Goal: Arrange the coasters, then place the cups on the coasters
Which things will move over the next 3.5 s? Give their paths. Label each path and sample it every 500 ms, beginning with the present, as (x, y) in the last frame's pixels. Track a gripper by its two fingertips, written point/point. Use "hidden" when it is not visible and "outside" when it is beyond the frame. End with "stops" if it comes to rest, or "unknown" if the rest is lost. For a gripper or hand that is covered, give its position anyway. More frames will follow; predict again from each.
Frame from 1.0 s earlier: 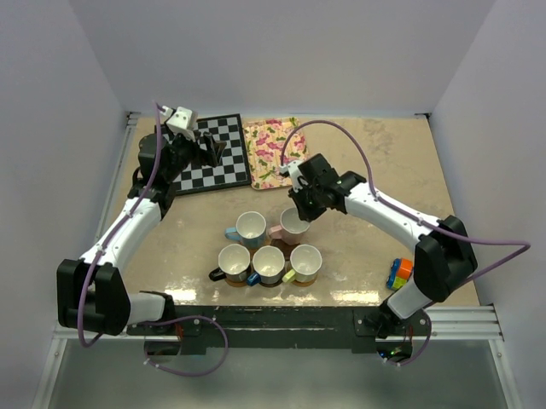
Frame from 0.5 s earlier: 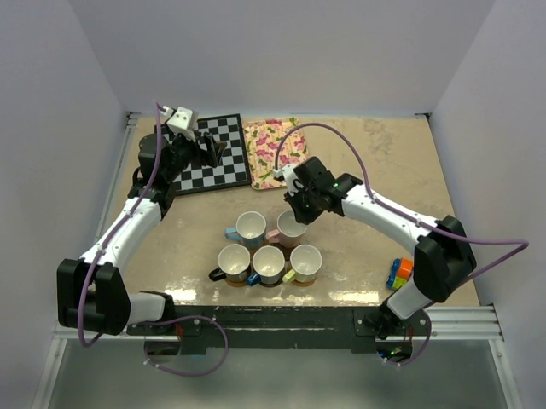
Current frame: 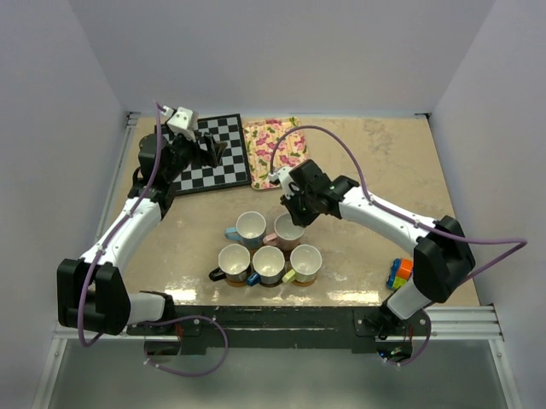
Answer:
robot's left gripper: (202, 133)/(226, 143) (202, 133)/(226, 143) (202, 133)/(226, 143) (202, 133)/(226, 143) (203, 134)/(226, 143) (189, 134)/(215, 137) (151, 138)/(182, 134) (144, 134)/(176, 130)
robot's right gripper: (295, 222)/(296, 221) (293, 225)/(294, 224) (292, 225)/(294, 224) (288, 226)/(295, 220) (284, 225)/(299, 210) (300, 185)/(320, 173) (346, 153)/(370, 153) (360, 133)/(386, 134)

